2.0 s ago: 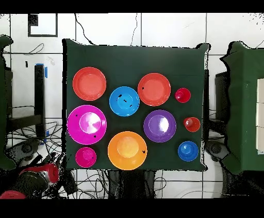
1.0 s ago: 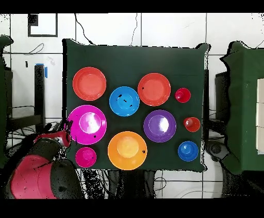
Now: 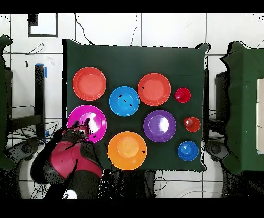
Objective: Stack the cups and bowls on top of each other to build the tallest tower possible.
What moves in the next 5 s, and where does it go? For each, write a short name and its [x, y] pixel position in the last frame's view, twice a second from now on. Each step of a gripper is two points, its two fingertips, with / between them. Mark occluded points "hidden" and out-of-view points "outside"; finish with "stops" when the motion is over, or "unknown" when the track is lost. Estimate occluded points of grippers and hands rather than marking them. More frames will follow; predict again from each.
gripper: [81, 122]/[89, 120] [95, 126]/[103, 125] [99, 127]/[106, 125] [101, 127]/[109, 126] [104, 127]/[111, 126] [105, 125]/[112, 124] [104, 121]/[112, 121] [105, 120]/[113, 120] [106, 120]/[114, 120] [109, 120]/[117, 119] [119, 117]/[127, 117]

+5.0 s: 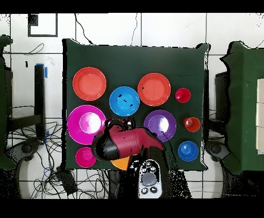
gripper: [119, 117]/[128, 117] [129, 112]/[137, 112] [127, 102]/[136, 101] [123, 92]/[132, 90] [126, 88]/[135, 85] [133, 85]/[142, 81] [139, 75]/[148, 71] [141, 65]/[150, 61] [143, 66]/[151, 62] [147, 65]/[155, 62] [151, 63]/[160, 59]

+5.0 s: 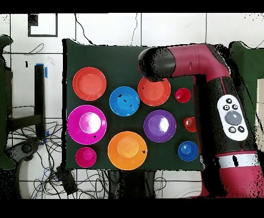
gripper: [151, 63]/[160, 59] [150, 66]/[158, 62] [144, 68]/[152, 65] [139, 69]/[147, 67] [136, 74]/[143, 72] [139, 78]/[147, 76] [143, 81]/[151, 79] [139, 85]/[147, 83] [128, 90]/[136, 89] [119, 94]/[126, 94] [111, 97]/[119, 96]

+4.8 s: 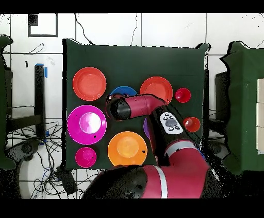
light blue bowl: [123, 101] [119, 98] [114, 99] [112, 100] [112, 100] [112, 100] [110, 101] [108, 101] [101, 100] stops
red bowl: [90, 83] [90, 83] [87, 83] [86, 82] [86, 82] [86, 82] [86, 82] [85, 81] [81, 77] stops
large magenta bowl: [87, 125] [87, 125] [87, 125] [87, 125] [87, 125] [87, 125] [86, 125] [85, 126] [81, 127] stops
gripper: [114, 96]/[122, 95] [109, 97]/[117, 97] [104, 99]/[111, 99] [100, 101]/[108, 102] [100, 98]/[108, 99] [101, 99]/[109, 99] [99, 103]/[107, 104] [95, 101]/[103, 102] [88, 100]/[96, 102] [92, 99]/[100, 100] [95, 98]/[103, 100]

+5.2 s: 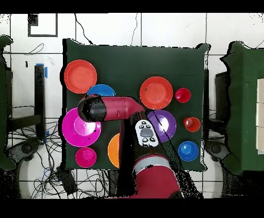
gripper: [95, 99]/[103, 100] [93, 96]/[101, 97] [89, 93]/[97, 94] [79, 90]/[88, 91] [67, 85]/[76, 85] [61, 79]/[70, 79] [69, 66]/[78, 67] [74, 53]/[83, 54] [79, 42]/[89, 44] [98, 33]/[108, 36] [121, 33]/[130, 36]

